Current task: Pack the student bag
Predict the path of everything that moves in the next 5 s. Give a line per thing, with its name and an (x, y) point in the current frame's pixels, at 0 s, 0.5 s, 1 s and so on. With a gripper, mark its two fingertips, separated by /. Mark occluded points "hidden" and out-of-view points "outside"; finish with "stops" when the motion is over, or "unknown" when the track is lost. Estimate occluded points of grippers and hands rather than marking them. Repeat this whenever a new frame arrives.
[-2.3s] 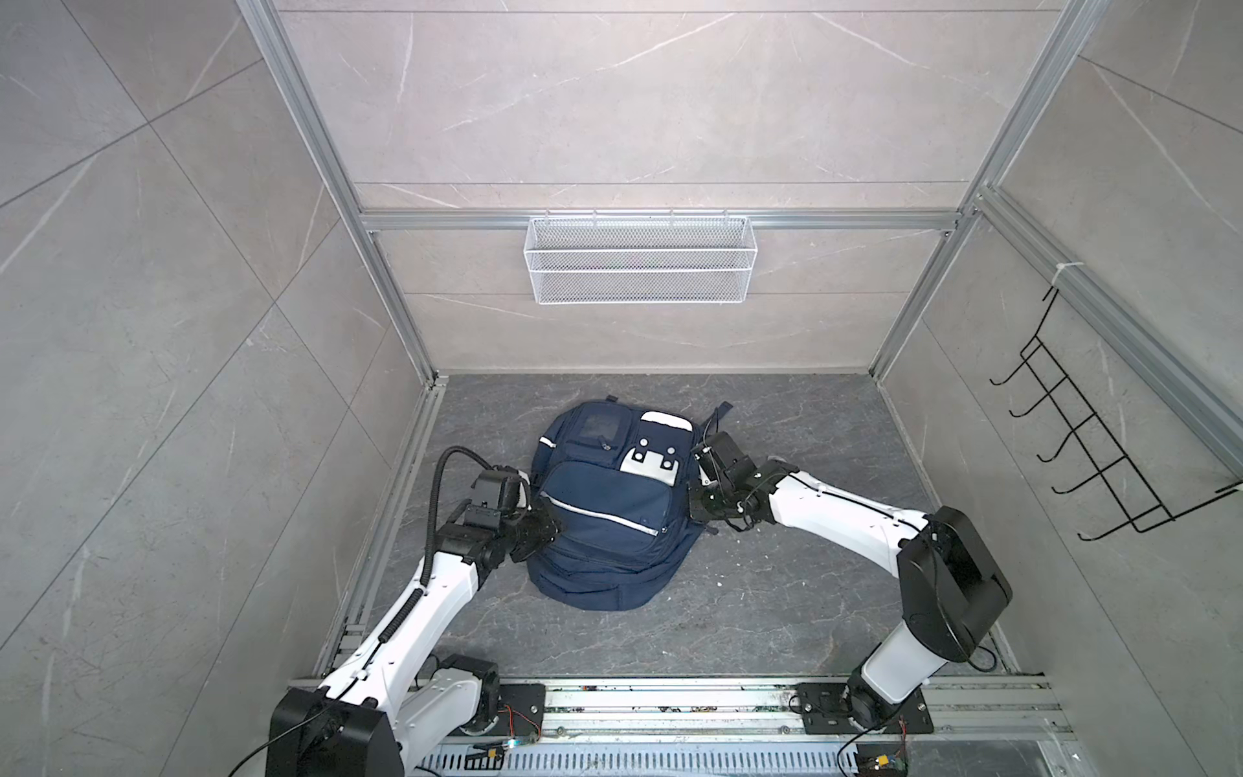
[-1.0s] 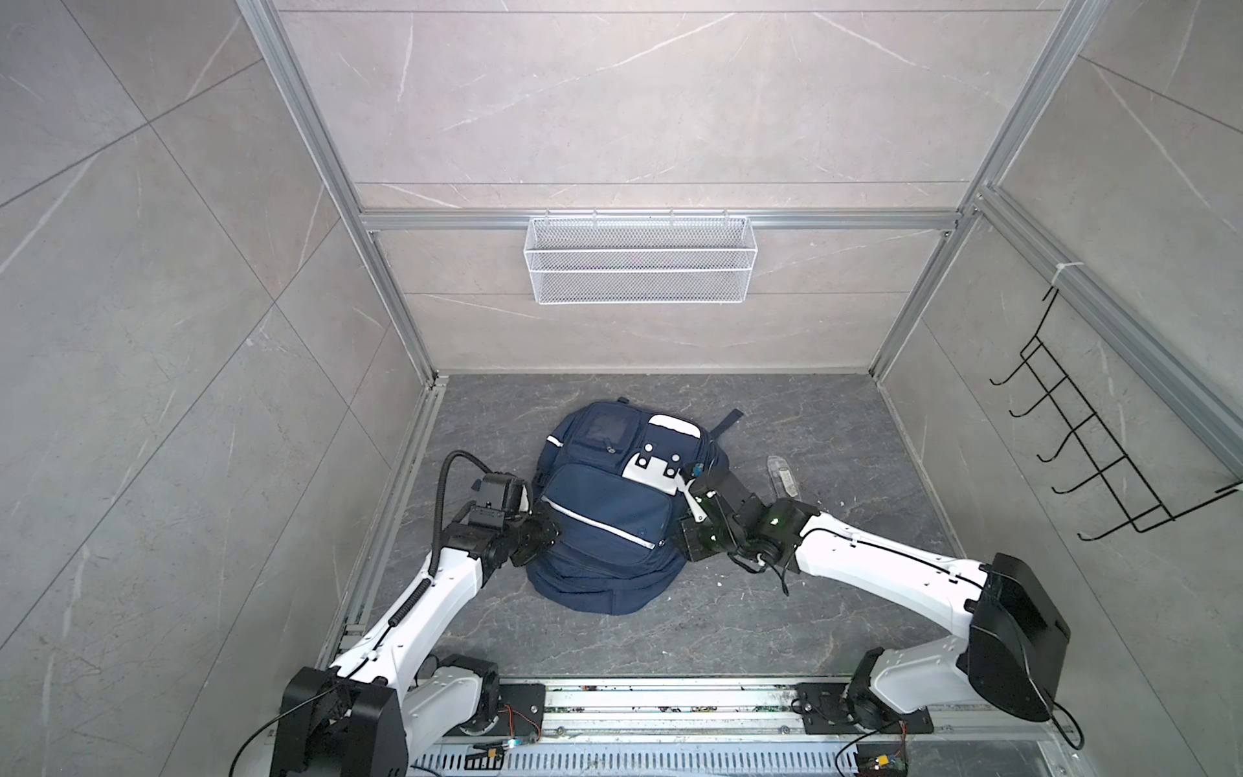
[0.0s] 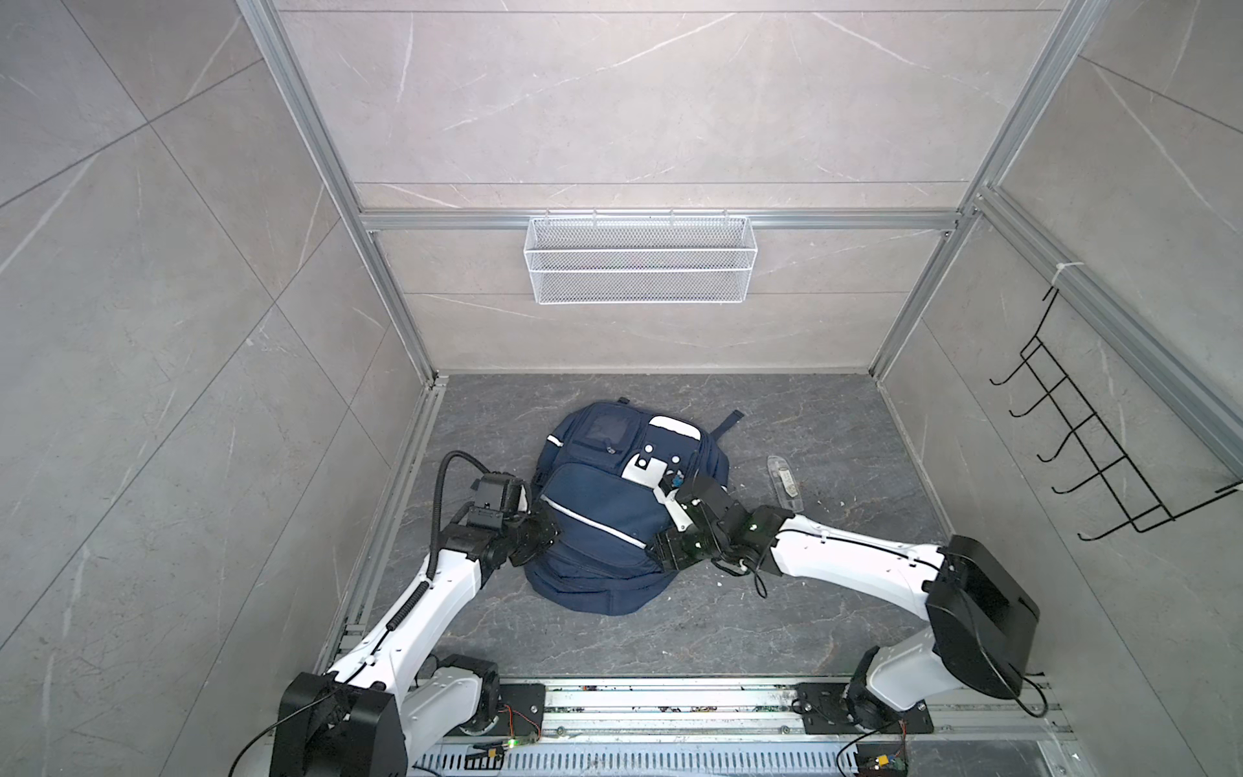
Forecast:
navy blue backpack: (621, 505) (621, 505) (621, 505) (621, 505) (622, 507) (623, 512) (622, 523) (608, 526) (582, 512) (588, 511) (601, 510)
left gripper: (555, 530)/(552, 538) (557, 530)/(553, 538) (557, 530)/(554, 538) (557, 530)/(554, 538) (557, 530)/(554, 538) (556, 530)/(552, 538) (550, 528)/(546, 536) (543, 534)/(539, 542) (536, 554)/(532, 561) (530, 551)/(527, 559) (532, 540)/(528, 548)
right gripper: (653, 554)/(660, 563) (669, 565)/(678, 576) (672, 573)/(680, 585) (664, 577)/(672, 589) (662, 579)/(670, 591) (652, 594)/(660, 607) (608, 618)/(619, 631) (592, 607)/(602, 621) (628, 569)/(636, 581) (596, 585)/(605, 598) (600, 590)/(609, 603)

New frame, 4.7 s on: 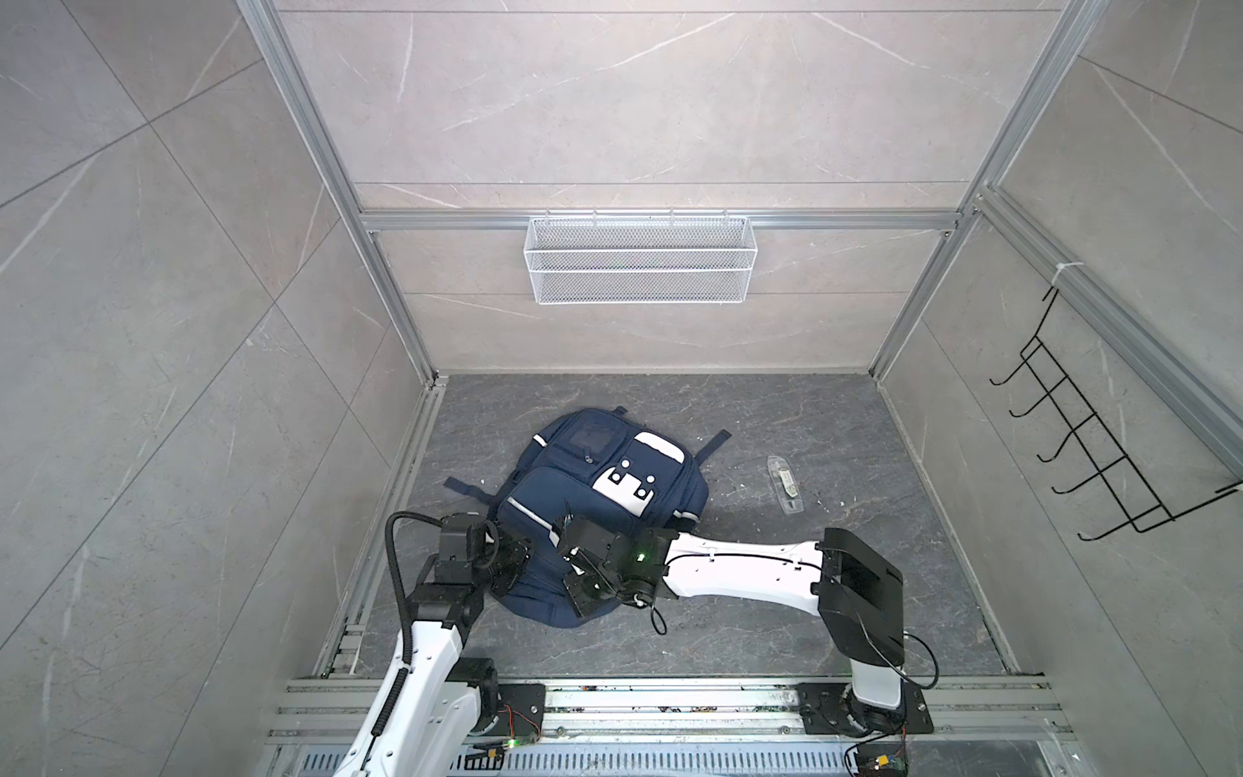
navy blue backpack: (594, 513) (607, 508) (616, 507) (621, 509) (623, 509) (620, 508) (615, 507) (610, 505) (614, 505) (620, 508) (623, 509)
left gripper: (528, 548)/(524, 556) (535, 534)/(531, 542) (547, 525)/(543, 532) (567, 524)/(563, 532) (569, 524)/(565, 532) (572, 531)/(568, 539) (575, 540)/(571, 548) (578, 549)/(574, 556) (581, 537)/(577, 545) (579, 527)/(576, 535) (584, 521)/(580, 529)
right gripper: (573, 598)/(583, 612) (624, 583)/(632, 595) (658, 578)/(666, 589) (668, 581)/(676, 592) (621, 582)/(629, 594) (617, 583)/(625, 595) (622, 584)/(631, 596) (628, 585)/(638, 596) (609, 587)/(616, 598) (632, 589)/(640, 602) (630, 590)/(637, 603)

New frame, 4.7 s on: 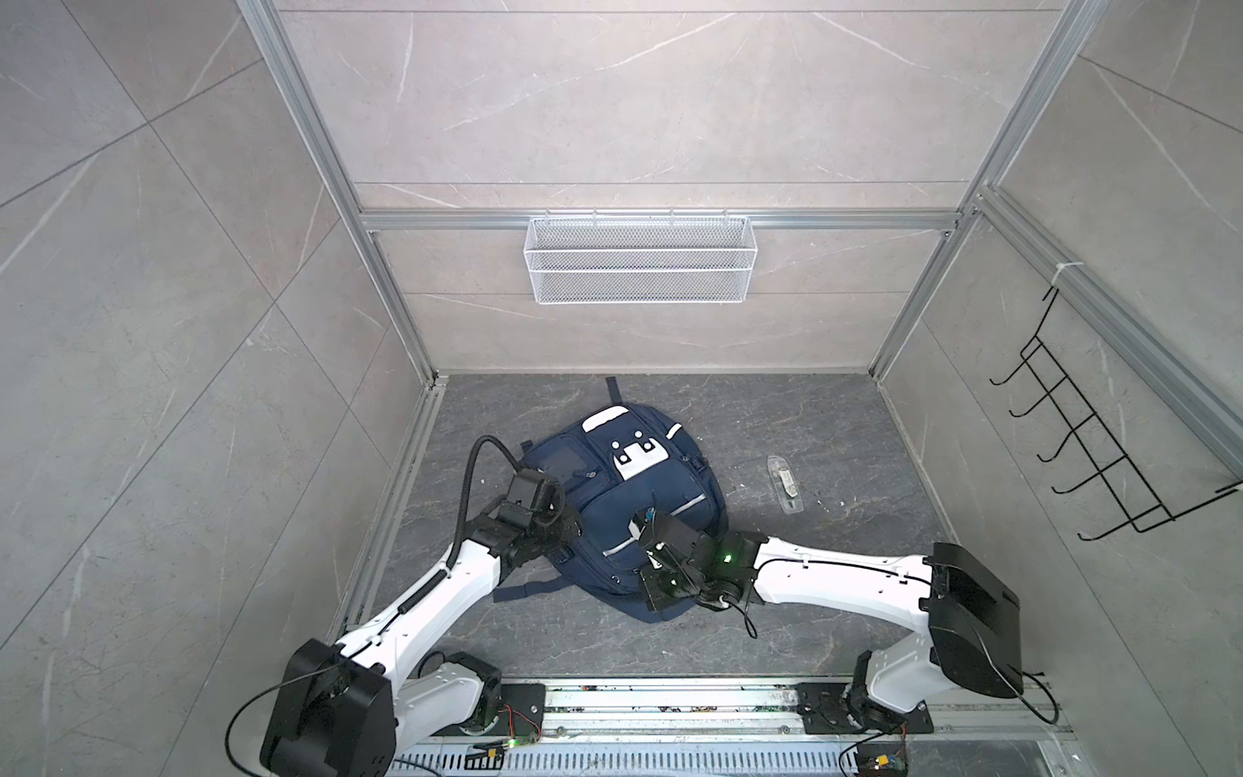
left gripper: (579, 524)/(575, 532) (586, 520)/(582, 527) (590, 517)/(587, 524) (590, 517)/(587, 524) (565, 518)/(562, 526) (557, 529)/(553, 537) (561, 535)/(557, 543) (563, 525)/(559, 534) (572, 510)/(568, 521) (615, 497)/(610, 511) (658, 484)/(653, 501)
right gripper: (645, 591)/(653, 604) (622, 589)/(630, 603) (607, 585)/(615, 599) (604, 577)/(612, 591) (690, 520)/(691, 539) (715, 503)/(714, 519) (711, 517)/(711, 529) (723, 506)/(723, 519) (739, 479)/(739, 495) (752, 468)/(753, 484) (765, 456)/(767, 472)

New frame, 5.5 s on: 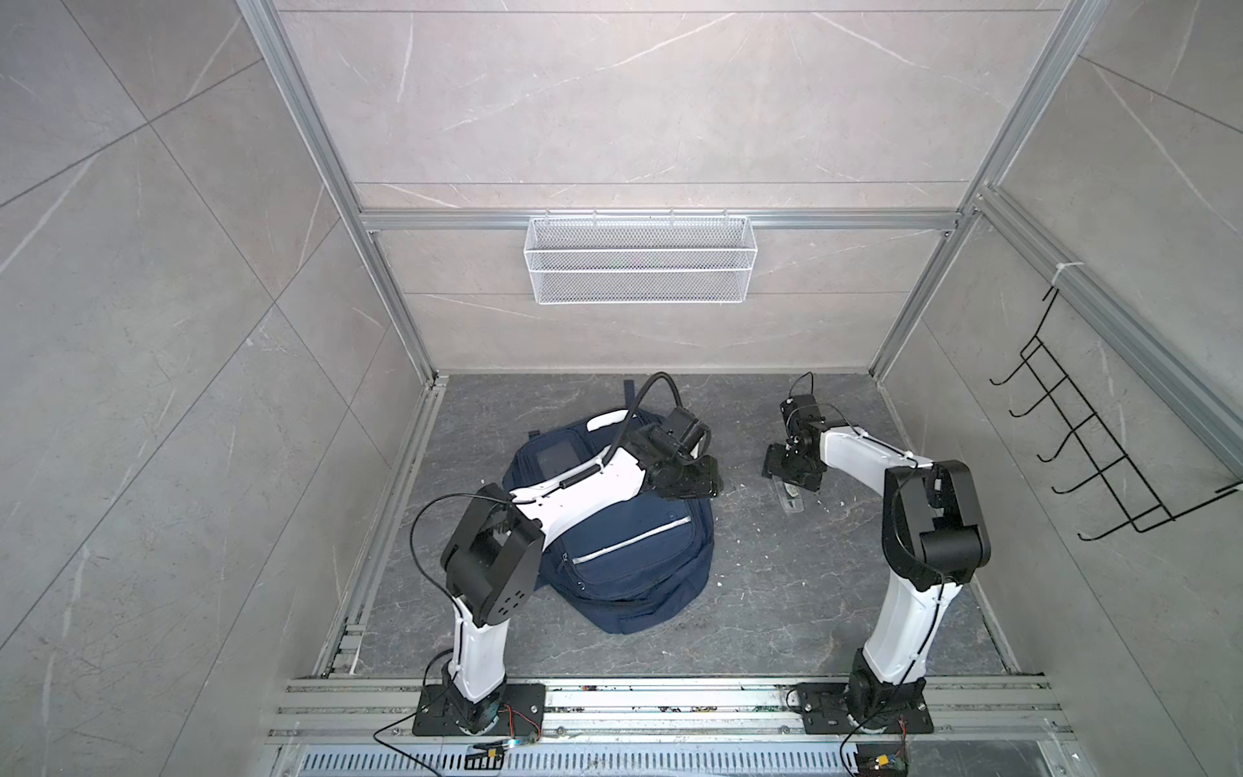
clear plastic pencil case: (787, 484) (783, 484) (763, 499) (762, 524) (762, 548) (761, 557) stops
left gripper: (723, 476)/(717, 495) (740, 478)/(734, 493) (738, 480)/(732, 495) (740, 486)/(732, 500) (741, 493)/(732, 505) (742, 499)/(732, 510) (742, 504)/(732, 516) (742, 510)/(732, 521) (740, 521)/(730, 531) (739, 533)/(729, 543) (743, 545)/(733, 555)
right gripper: (767, 460)/(769, 478) (765, 466)/(775, 484) (754, 495)/(767, 511) (752, 522)/(766, 538) (750, 549)/(766, 564) (748, 557)/(761, 573) (745, 554)/(755, 571) (742, 550)/(749, 568) (751, 549)/(757, 565) (759, 549)/(767, 564) (759, 553)/(769, 567)

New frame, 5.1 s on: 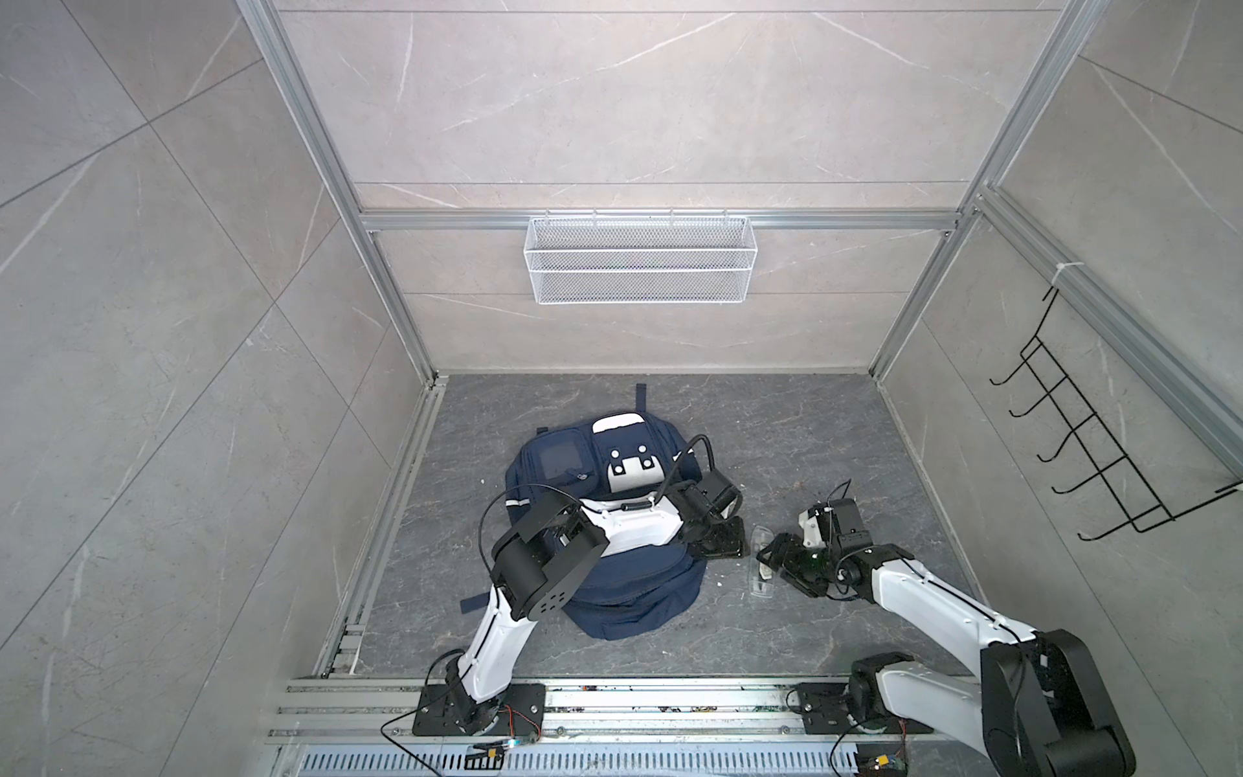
left gripper: (744, 548)/(734, 557) (744, 556)/(734, 565) (746, 556)/(736, 565) (749, 552)/(739, 562) (762, 538)/(750, 548) (773, 546)/(753, 548) (780, 552)/(754, 548) (779, 557)/(749, 548) (779, 563)/(748, 552) stops
right gripper: (759, 554)/(769, 567) (755, 552)/(767, 565) (755, 552)/(767, 565) (759, 552)/(770, 566) (775, 553)/(782, 569) (798, 552)/(800, 567) (807, 550)/(809, 566) stops

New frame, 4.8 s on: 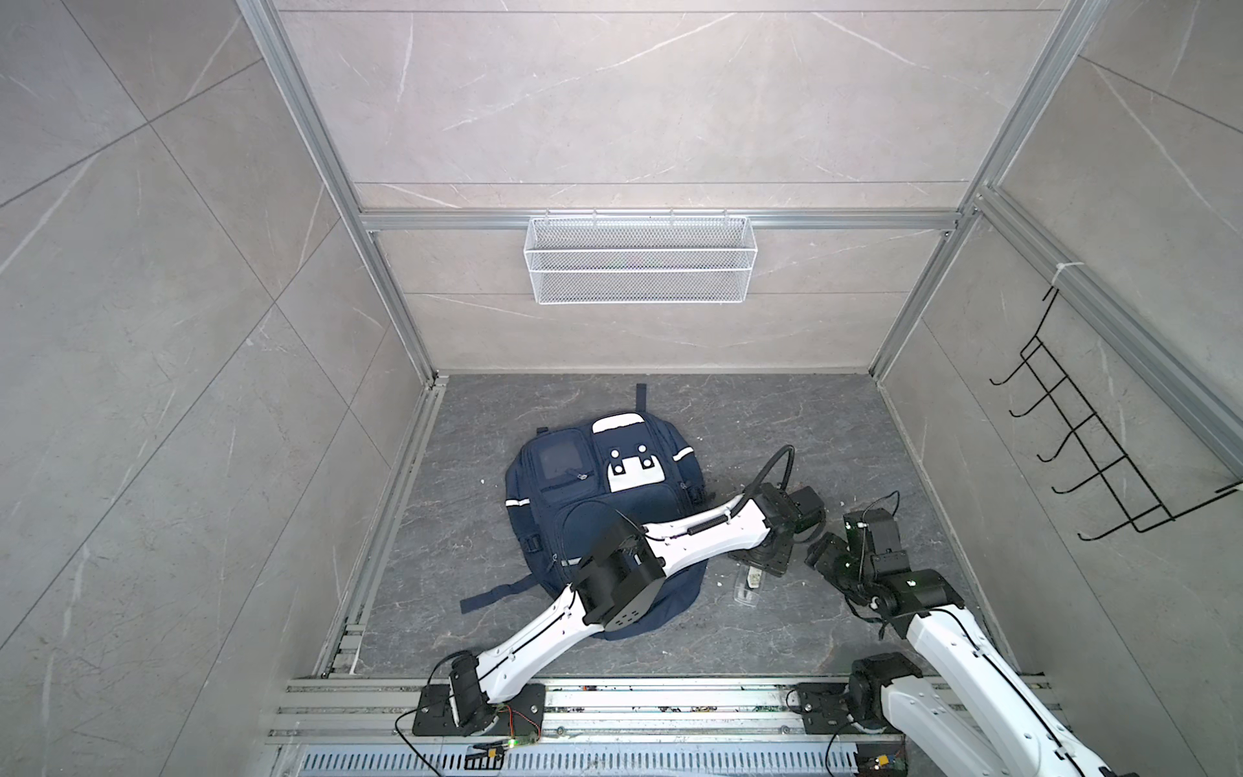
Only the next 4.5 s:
clear plastic pencil case: (754, 561) (746, 554) (738, 546) (730, 538) (735, 535) stops
left gripper: (779, 573)/(748, 559) (769, 562)/(739, 550) (759, 551)/(731, 541) (750, 540)/(723, 532) (752, 532)/(727, 528) (755, 525)/(731, 524) (757, 519)/(734, 521) (757, 522)/(734, 524) (757, 523)/(734, 524) (688, 563)/(666, 557)
right gripper: (808, 550)/(810, 565) (807, 548)/(809, 565) (805, 546)/(807, 565) (804, 544)/(806, 565) (785, 540)/(788, 558) (765, 536)/(770, 551) (748, 532)/(755, 546) (743, 533)/(752, 547) stops

